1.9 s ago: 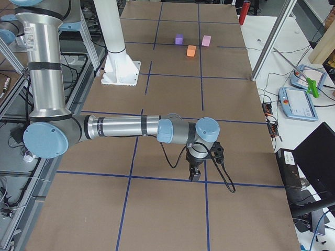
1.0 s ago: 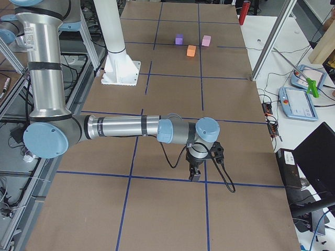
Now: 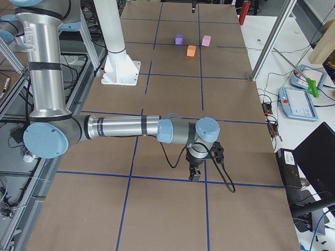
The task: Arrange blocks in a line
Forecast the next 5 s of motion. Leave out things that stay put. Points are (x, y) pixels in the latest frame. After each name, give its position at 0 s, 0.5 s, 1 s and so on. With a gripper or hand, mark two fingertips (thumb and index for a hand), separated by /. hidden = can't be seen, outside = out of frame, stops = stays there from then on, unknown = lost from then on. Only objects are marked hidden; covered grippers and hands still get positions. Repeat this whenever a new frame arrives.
human hand: outside outside outside outside (317, 80)/(314, 81) (315, 83)/(310, 85) (313, 85)/(305, 89) stops
robot's left gripper: (192, 12)/(191, 16) (189, 30)/(188, 35) (189, 37)/(188, 42) (190, 43)/(188, 48) (192, 44)/(190, 50) (192, 45)/(190, 51) (192, 47)/(191, 53) (189, 50)/(188, 56) stops

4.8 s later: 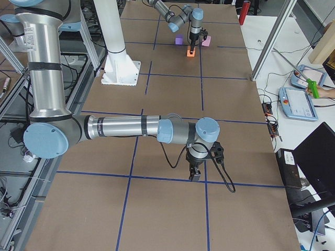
orange block: (191, 51) (193, 42) (195, 32) (195, 24) (192, 25) (191, 29) (191, 35) (192, 36) (192, 37) stops
robot's left gripper: (190, 50)/(189, 56) (192, 49)/(191, 53) (195, 33)/(194, 36) (194, 21)/(193, 24) (189, 24)/(189, 27) (190, 31)/(190, 34) (190, 36)/(189, 39) (190, 38)/(190, 41) stops

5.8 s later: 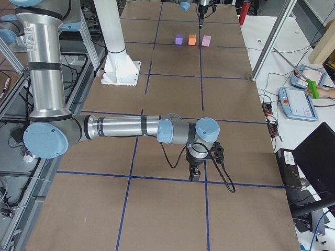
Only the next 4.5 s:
robot's left gripper: (198, 26)/(198, 31) (201, 6)/(200, 11) outside outside outside stops

